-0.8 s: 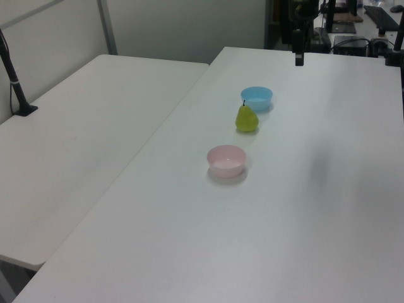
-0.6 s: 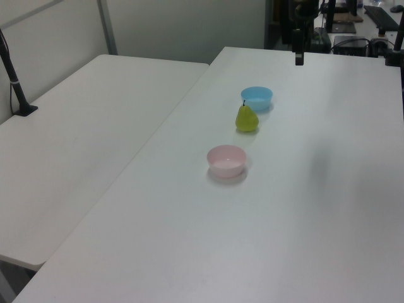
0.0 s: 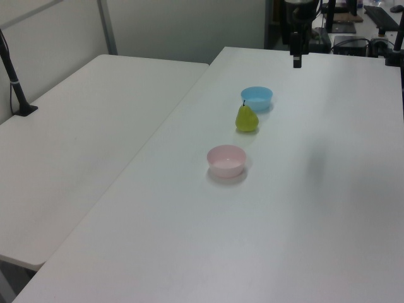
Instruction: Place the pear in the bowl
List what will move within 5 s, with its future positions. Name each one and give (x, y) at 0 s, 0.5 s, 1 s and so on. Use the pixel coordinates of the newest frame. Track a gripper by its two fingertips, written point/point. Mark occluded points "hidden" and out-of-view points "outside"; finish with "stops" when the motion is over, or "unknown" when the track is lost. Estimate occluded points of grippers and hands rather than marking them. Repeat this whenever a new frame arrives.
green pear: (247, 119) (247, 119) (247, 119) (247, 119) (245, 120) (240, 105) (233, 90) (221, 118) (220, 144) (226, 154) (229, 156)
gripper: (305, 55)/(298, 68) (286, 63)/(279, 76) (264, 90)/(256, 103) (250, 109)/(242, 123) (244, 116)/(237, 129) (241, 98)/(235, 107) (232, 84)/(225, 92) (214, 119)/(207, 129) (216, 140)/(211, 151) (221, 150)/(215, 163) (220, 128)/(210, 145)

